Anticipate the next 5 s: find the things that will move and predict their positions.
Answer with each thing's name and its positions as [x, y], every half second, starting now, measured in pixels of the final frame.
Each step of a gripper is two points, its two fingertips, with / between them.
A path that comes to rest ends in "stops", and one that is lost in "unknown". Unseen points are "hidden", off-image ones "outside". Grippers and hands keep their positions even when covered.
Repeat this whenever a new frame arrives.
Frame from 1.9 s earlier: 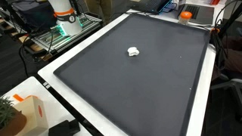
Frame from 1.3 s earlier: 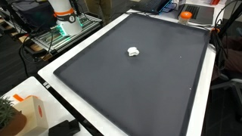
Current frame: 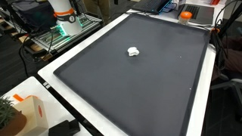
gripper: [117, 5]/[128, 1] [115, 7]/[126, 4] [110, 16]/[121, 14] [112, 16]/[122, 14] [122, 25]/[127, 22] [130, 36]/[129, 32] [135, 42]/[133, 38] [137, 43]/[135, 38] [137, 50]/[134, 43] [135, 55]/[133, 50] [135, 53]/[134, 51]

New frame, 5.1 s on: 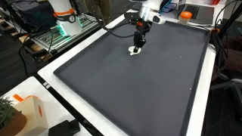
gripper: [136, 52]/[135, 51] [137, 49]/[136, 48] [138, 52]/[136, 47] [138, 53]/[136, 45] [139, 39]/[139, 32] [136, 32]/[139, 26] [135, 30]/[140, 24] [141, 31]/[149, 24] [144, 40]/[153, 32] [142, 40]/[152, 32] [143, 46]/[152, 38]

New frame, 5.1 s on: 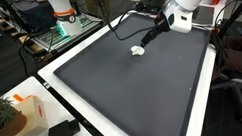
gripper: [142, 47]/[152, 39] [140, 52]/[149, 45] [140, 52]/[149, 45] [140, 55]/[149, 47] [139, 56]/[148, 48] [138, 56]/[147, 49] [138, 57]/[147, 49] [139, 50]/[149, 43] [140, 50]/[151, 43] [131, 44]/[142, 37] [129, 45]/[140, 38]

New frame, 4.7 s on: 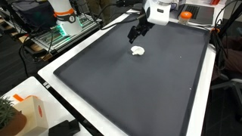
gripper: [131, 43]/[142, 36] [128, 46]/[139, 40] [128, 44]/[140, 38] [125, 39]/[138, 33] [130, 39]/[142, 32] [130, 40]/[142, 32] [126, 42]/[138, 33] [125, 45]/[137, 36] [127, 46]/[139, 37] [125, 50]/[135, 42] [127, 47]/[137, 39]

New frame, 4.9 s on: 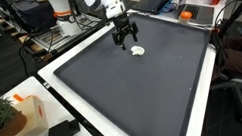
gripper: [126, 49]/[136, 41] [125, 37]/[136, 29] [117, 14]/[129, 7] [112, 9]/outside [108, 25]/[124, 16] [117, 36]/[133, 29] [122, 46]/[136, 40] [125, 53]/[139, 47] [126, 56]/[140, 50] [131, 54]/[136, 51] [132, 47]/[132, 47]

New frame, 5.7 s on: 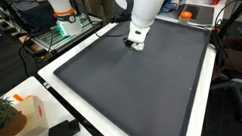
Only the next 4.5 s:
white dough lump: [138, 46] [139, 46] [140, 47] [138, 48] [138, 47] [137, 46] [134, 47] [134, 47] [135, 47] [132, 50]
gripper: [129, 47]/[136, 44] [130, 49]/[139, 44] [135, 48]/[137, 46] [133, 50]/[134, 49] [128, 51]/[133, 49] [124, 50]/[136, 44] [117, 53]/[128, 50] [123, 49]/[132, 45] [120, 52]/[130, 48] [118, 54]/[128, 51]

